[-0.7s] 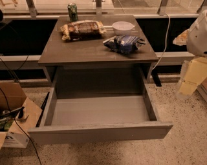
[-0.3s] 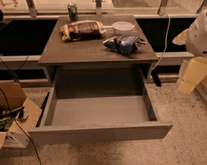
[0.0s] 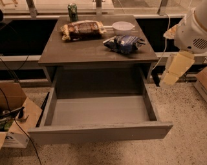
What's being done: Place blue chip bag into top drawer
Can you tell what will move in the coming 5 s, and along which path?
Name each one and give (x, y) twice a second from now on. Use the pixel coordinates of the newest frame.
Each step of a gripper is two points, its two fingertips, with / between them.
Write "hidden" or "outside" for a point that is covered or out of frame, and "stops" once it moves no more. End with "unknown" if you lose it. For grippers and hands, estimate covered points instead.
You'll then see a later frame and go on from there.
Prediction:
blue chip bag: (124, 44) (124, 44) (124, 44) (124, 44) (124, 44) (124, 44) (123, 44) (124, 43) (125, 44) (125, 64) (123, 97)
robot gripper with yellow fingers: (164, 86)/(163, 74) (156, 80)/(157, 67) (146, 65)/(148, 54) (134, 51)/(136, 41) (128, 51)/(130, 41) (125, 54)/(127, 42) (126, 56)/(127, 43) (129, 52)/(129, 46) (132, 51)/(131, 47) (134, 70)/(133, 65) (134, 100)/(132, 96)

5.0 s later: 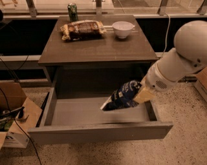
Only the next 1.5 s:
blue chip bag: (123, 97) (120, 109) (119, 113) (119, 113)
robot gripper with yellow fingers: (134, 100)/(132, 96) (131, 113)/(130, 108) (131, 119)/(129, 111) (131, 122)/(128, 109)

